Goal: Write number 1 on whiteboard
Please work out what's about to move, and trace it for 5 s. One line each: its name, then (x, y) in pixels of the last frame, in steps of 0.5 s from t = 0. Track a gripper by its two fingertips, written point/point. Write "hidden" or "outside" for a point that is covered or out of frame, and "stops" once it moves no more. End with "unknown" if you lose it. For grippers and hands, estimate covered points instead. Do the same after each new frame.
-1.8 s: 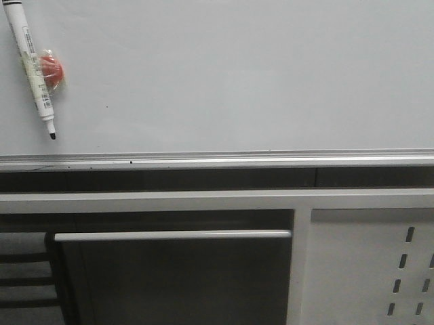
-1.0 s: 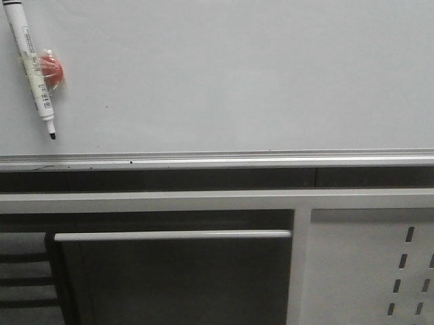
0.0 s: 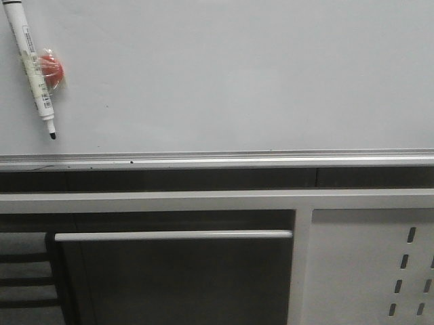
white marker with taped red magnet: (33, 66) (33, 66) (33, 66) (33, 66) (33, 66) (34, 67) (48, 76) (84, 95) (190, 110) (241, 105) (263, 95)
left gripper: outside outside (24, 58)/(0, 58) (30, 53)/(0, 54) (39, 51)/(2, 52) (52, 56)/(18, 61) (72, 74)/(46, 80) (102, 105)/(78, 107) (206, 129)/(177, 135) (253, 131)/(223, 136) (274, 124)/(243, 129)
right gripper: outside outside outside outside outside outside outside outside outside (359, 9)/(384, 35) (311, 0)/(334, 18)

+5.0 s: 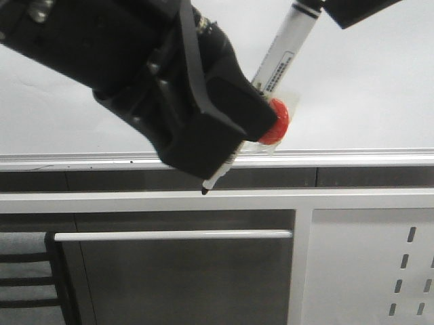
white marker with taped red magnet: (263, 95) (262, 92) (295, 71) (322, 46) (331, 8) (316, 40) (296, 92) (262, 55) (234, 41) (221, 39) (208, 36)
left gripper: (274, 124)/(243, 129) (273, 122)/(243, 127) outside outside outside outside outside (189, 42)/(151, 37) (207, 58)/(170, 55) (209, 63)/(170, 58) (211, 68)/(170, 62)
right gripper: (311, 0)/(334, 18) (287, 20)/(307, 39) (330, 13)/(347, 27) (365, 7)/(380, 18) outside outside (311, 65)/(332, 66) outside outside outside outside

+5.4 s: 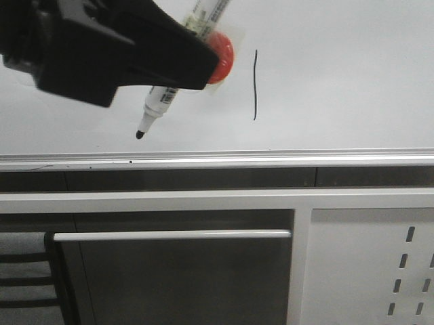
white marker with taped red magnet: (198, 35) (141, 21) (83, 8) (80, 13) (89, 23) (97, 32) (97, 38) stops
left gripper: (213, 72)/(170, 64) (159, 48)/(122, 45) (104, 24)/(74, 26) (109, 28)/(73, 28) (127, 39)/(83, 36) (143, 48)/(93, 42) (145, 48)/(99, 41) (136, 44)/(97, 38) (95, 11)/(49, 20) outside outside

